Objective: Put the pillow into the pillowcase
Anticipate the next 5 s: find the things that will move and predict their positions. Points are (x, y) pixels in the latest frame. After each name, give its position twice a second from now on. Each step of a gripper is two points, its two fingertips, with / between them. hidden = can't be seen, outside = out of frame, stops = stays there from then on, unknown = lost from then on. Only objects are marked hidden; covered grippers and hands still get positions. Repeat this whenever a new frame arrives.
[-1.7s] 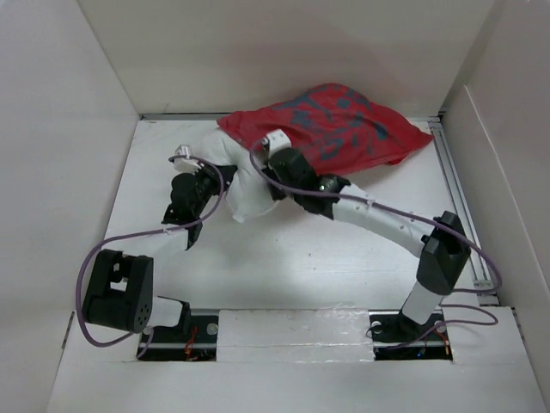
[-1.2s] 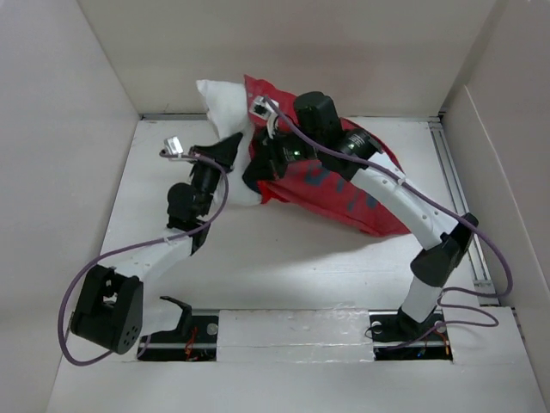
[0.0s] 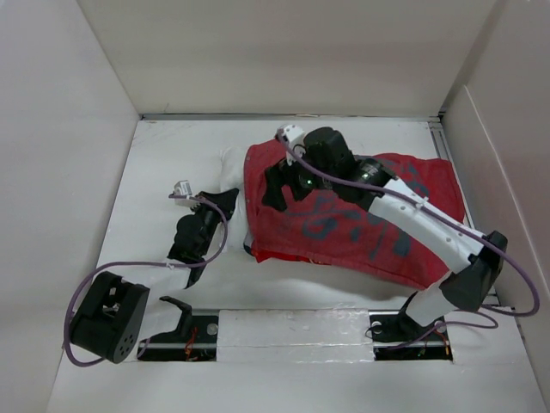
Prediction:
white pillow: (308, 208) (310, 207) (312, 205) (311, 200) (301, 190) (276, 126) (282, 130) (322, 159) (351, 182) (302, 168) (276, 167)
red patterned pillowcase: (352, 213) (361, 216) (363, 215) (357, 210) (343, 198) (301, 130) (305, 155) (338, 158) (363, 158) (329, 157) (303, 163)
robot's left gripper: (234, 189)/(235, 188) (239, 190)/(240, 189) (244, 186)/(245, 186) (248, 171)/(249, 170) (248, 164)/(249, 164) (237, 117)/(238, 116) (246, 106)/(248, 107) (320, 193)/(321, 193) (301, 217)/(302, 217) (256, 174)/(258, 174) (226, 170)/(227, 169)
robot's right gripper: (261, 201)/(283, 183) (248, 175)/(268, 166) (260, 165)/(260, 165) (232, 156)/(233, 156) (214, 152)/(214, 152) (193, 145)/(193, 145) (267, 168)/(267, 168) (306, 175)/(306, 175) (266, 192)/(266, 192) (224, 206)/(224, 206) (203, 176)/(203, 176)

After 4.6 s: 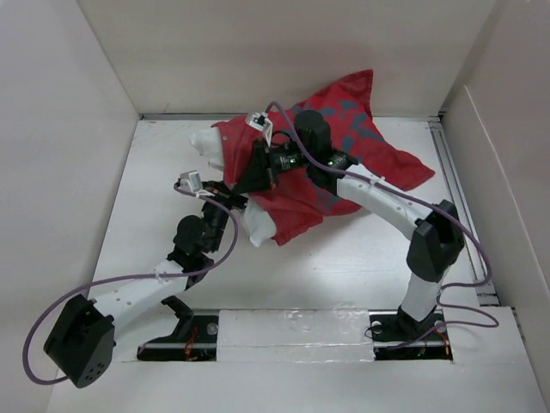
white pillow: (289, 164) (271, 169) (245, 149) hidden (312, 169) (314, 163) stops
red patterned pillowcase: (320, 157) (297, 165) (269, 151) (304, 157) (320, 164) (320, 167) (320, 168) (321, 167) (321, 164) (322, 162) (323, 160)
robot's left gripper: (247, 170)/(248, 170) (223, 167)/(225, 167) (205, 129)/(207, 128) (245, 165)/(246, 165) (230, 201)/(243, 194) (197, 223)/(215, 201) (226, 228)/(238, 213) (237, 227)/(249, 213) (244, 218)/(246, 216) (251, 224)/(252, 223) (254, 214)/(255, 214)
robot's right gripper: (232, 191)/(232, 191) (186, 185)/(186, 185) (171, 195)/(171, 195) (197, 177)/(197, 177) (213, 198)/(214, 196) (235, 188)/(255, 174) (259, 250)/(284, 230) (255, 253)/(279, 235) (259, 254)/(275, 243) (250, 251)/(250, 251) (248, 267)/(248, 267)

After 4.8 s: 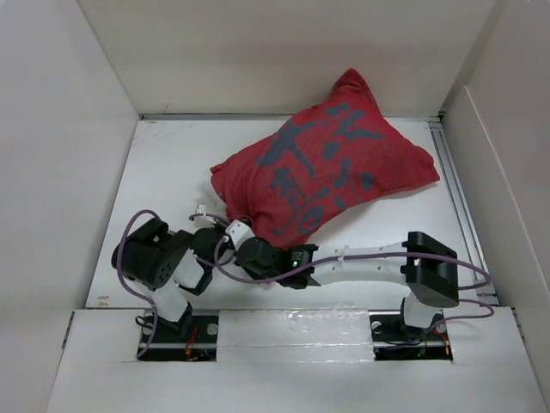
red patterned pillowcase: (322, 162) (325, 157) (321, 165) (320, 169) (320, 170) (321, 171) (322, 173) (324, 175) (325, 176) (325, 176) (313, 178)
robot's left gripper: (252, 222)/(252, 221) (233, 184)/(250, 173) (192, 205)/(211, 183) (180, 199)/(193, 174) (208, 167)/(210, 162) (212, 156)/(212, 155) (222, 179)/(222, 178) (227, 187)/(227, 186) (229, 188)/(229, 187) (229, 172)/(229, 172) (234, 146)/(234, 146)
robot's right gripper: (247, 267)/(247, 267) (252, 246)/(269, 229) (253, 194)/(279, 177) (233, 193)/(257, 178) (238, 181)/(262, 166) (212, 154)/(234, 140) (223, 167)/(242, 154) (222, 191)/(239, 172) (229, 180)/(229, 180) (222, 190)/(222, 189) (190, 174)/(190, 174)

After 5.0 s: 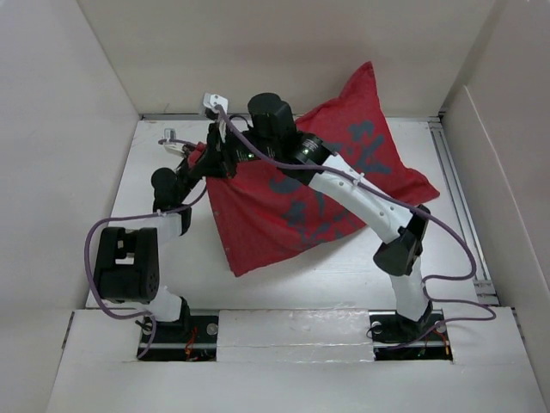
red patterned pillowcase: (312, 178) (302, 173) (301, 182) (328, 218) (326, 214) (325, 212) (321, 207) (292, 195) (287, 200) (274, 195) (250, 176)
robot's left gripper: (233, 145)/(233, 145) (228, 108)/(228, 107) (242, 127)/(242, 127) (231, 175)/(232, 173) (185, 178)/(193, 165) (195, 166)/(211, 152) (259, 149)/(268, 146) (251, 196)/(257, 195) (229, 205)/(253, 196) (269, 221)/(286, 214) (214, 178)/(233, 163)
robot's right gripper: (190, 171)/(190, 171) (180, 137)/(180, 136) (186, 141)/(186, 140) (192, 175)/(196, 171) (236, 210)/(259, 186) (343, 209)/(372, 216) (341, 201)/(365, 215) (308, 166)/(333, 170) (344, 186)/(370, 192) (305, 224)/(329, 226) (288, 197)/(312, 196)

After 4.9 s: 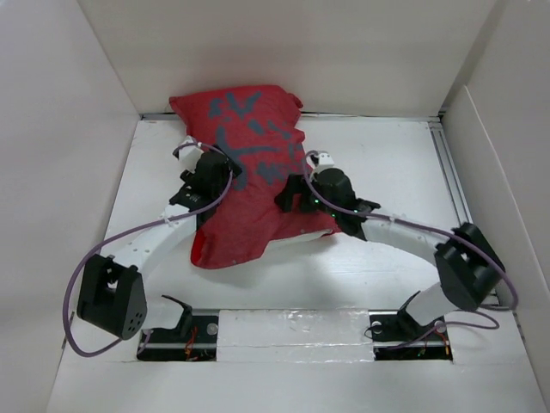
robot's left gripper: (214, 179)/(233, 164) (211, 189)/(231, 175) (210, 194)/(231, 180) (213, 193)/(236, 180) (216, 192)/(239, 180) (218, 191)/(241, 179) (218, 191)/(242, 180) stops
robot's right gripper: (277, 198)/(301, 195) (342, 228)/(364, 233) (338, 252)/(360, 259) (330, 245)/(352, 251) (327, 242)/(348, 245) (322, 238)/(343, 240) (323, 240)/(347, 243) (327, 238)/(351, 243) (329, 233)/(352, 239) (325, 232)/(346, 236) (323, 237)/(334, 238)

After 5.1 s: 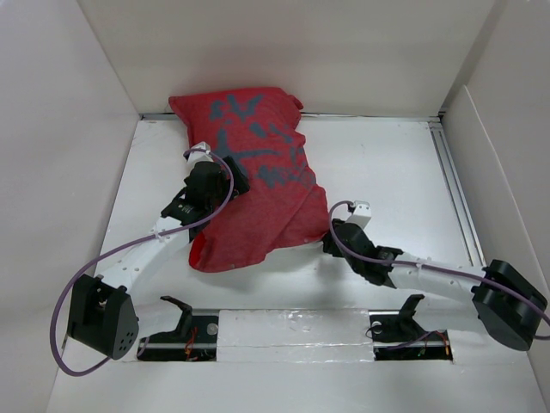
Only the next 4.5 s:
red patterned pillowcase: (250, 177) (250, 177) (250, 177) (252, 176) (255, 174) (257, 173) (258, 172) (257, 172) (256, 171) (257, 157)
robot's left gripper: (220, 191)/(246, 179) (221, 191)/(247, 180) (221, 191)/(247, 180) (206, 203)/(232, 189) (223, 237)/(247, 229) (240, 246)/(263, 245) (276, 275)/(308, 283) (269, 266)/(300, 271) (270, 263)/(272, 263) (260, 207)/(262, 206)
robot's right gripper: (324, 236)/(336, 238) (331, 233)/(344, 235) (340, 231)/(340, 231) (336, 218)/(336, 218) (342, 173)/(342, 173) (349, 160)/(349, 160) (354, 159)/(354, 159) (353, 161)/(353, 161) (350, 163)/(350, 163) (353, 156)/(353, 156)

